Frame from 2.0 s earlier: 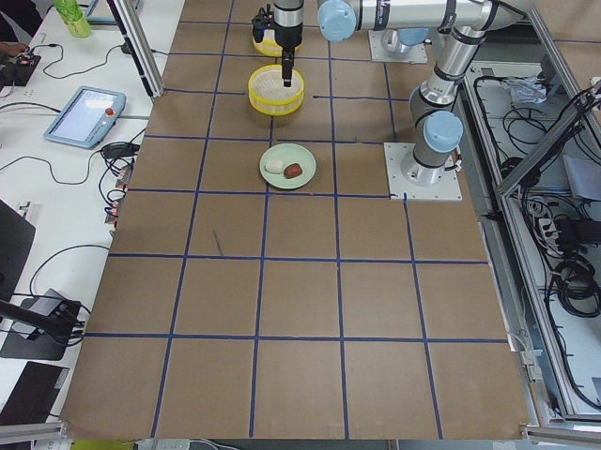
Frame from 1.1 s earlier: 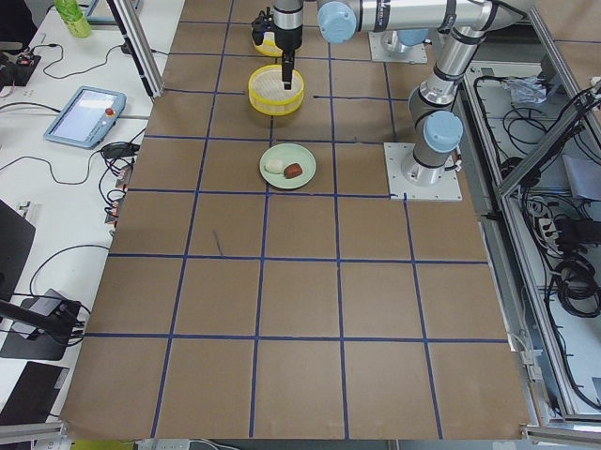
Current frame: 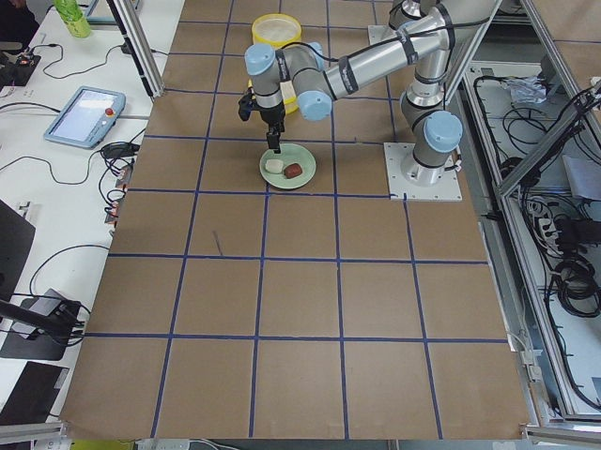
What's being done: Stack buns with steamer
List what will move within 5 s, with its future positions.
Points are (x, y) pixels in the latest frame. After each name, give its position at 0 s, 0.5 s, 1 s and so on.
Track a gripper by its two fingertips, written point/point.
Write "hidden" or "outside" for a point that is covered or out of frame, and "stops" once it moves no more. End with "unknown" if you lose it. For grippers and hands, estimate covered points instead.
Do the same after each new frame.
white bun: (274, 166) (274, 166) (271, 154) (265, 135) (263, 116) (267, 96) (270, 78) (271, 83) (272, 86) stops
yellow steamer tier: (276, 35) (276, 35) (276, 35) (276, 35) (276, 35) (276, 35) (276, 33) (275, 22) (274, 20) (274, 31) (273, 42)
robot's left gripper: (278, 153)/(282, 134) (275, 170)/(278, 152) (275, 174)/(277, 161) (269, 158)/(270, 157) (264, 106)/(264, 104) (267, 80)/(267, 78) (271, 82)/(271, 80) (272, 86)/(272, 76) (273, 88)/(272, 70) (268, 89)/(268, 71) (260, 122)/(263, 106)
robot's right gripper: outside outside outside (272, 19)/(271, 8) (276, 27)/(275, 18) (277, 27)/(276, 19) (276, 22)/(276, 21) (274, 13)/(274, 12) outside (273, 4)/(273, 3) (277, 26)/(277, 25)

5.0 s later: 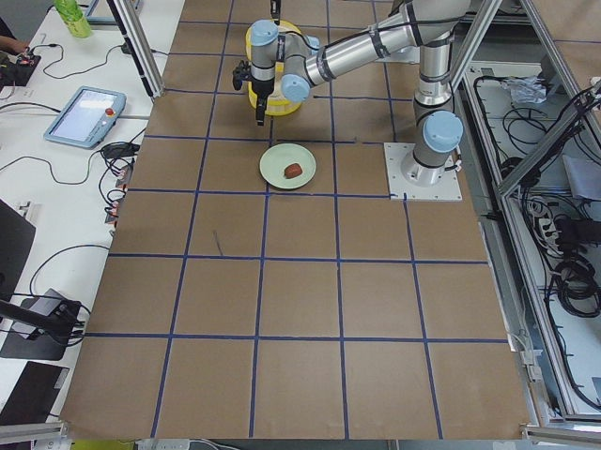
brown bun: (293, 171) (293, 171) (293, 171) (293, 171) (288, 158) (282, 144) (277, 121) (271, 82) (271, 73) (272, 77) (273, 82)
yellow steamer tier: (273, 43) (274, 53) (274, 63) (275, 72) stops
robot's left gripper: (261, 126)/(264, 110) (280, 167)/(282, 150) (290, 179)/(290, 162) (293, 179)/(292, 164) (291, 172)/(291, 169) (282, 161)/(282, 159) (277, 118)/(277, 116) (273, 80)/(273, 78) (271, 75)/(270, 73) (274, 80)/(268, 63) (275, 80)/(268, 61)
robot's right gripper: (278, 28)/(278, 27) (281, 47)/(281, 45) (280, 55)/(280, 54) (281, 58)/(281, 57) (280, 61)/(282, 56) (277, 52)/(280, 43) (287, 10)/outside outside outside stops

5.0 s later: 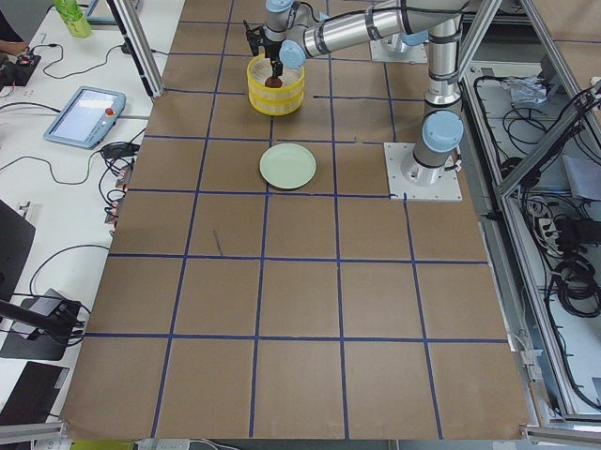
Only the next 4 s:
robot's left gripper: (275, 80)/(268, 61) (270, 80)/(267, 61) (265, 91)/(267, 73) (273, 92)/(276, 74) (278, 89)/(281, 72) (279, 85)/(282, 66) stops

